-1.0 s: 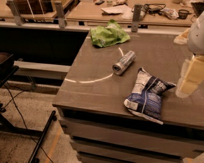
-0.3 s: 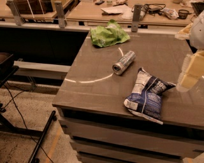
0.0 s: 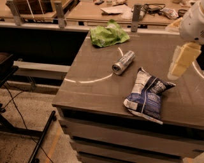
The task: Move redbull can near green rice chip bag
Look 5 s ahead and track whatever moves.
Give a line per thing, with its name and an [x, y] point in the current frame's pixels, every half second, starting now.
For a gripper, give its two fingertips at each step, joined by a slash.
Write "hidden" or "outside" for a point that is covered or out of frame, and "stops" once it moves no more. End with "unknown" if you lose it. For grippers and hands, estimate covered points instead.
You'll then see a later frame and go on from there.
silver and blue Red Bull can: [124, 63] [124, 63] [124, 62] [123, 62] [123, 61] [122, 60] [121, 59] [121, 55] [122, 48] [121, 45] [120, 44]
robot gripper with yellow fingers: [172, 78]/[167, 29] [155, 68]/[151, 25] [144, 65]/[141, 29] [135, 66]/[132, 36] [127, 67]/[124, 43] [127, 65]/[125, 46] [127, 64]/[126, 50] [127, 61]/[127, 50] [127, 55]/[127, 45] [126, 52]/[127, 42] [124, 51]/[126, 41]

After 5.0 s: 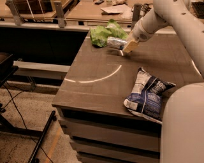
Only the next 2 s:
robot gripper with yellow fingers: [124, 51]/[126, 41] [123, 50]/[124, 41] [122, 51]/[122, 42] [123, 60]/[126, 29] [125, 60]/[128, 28]

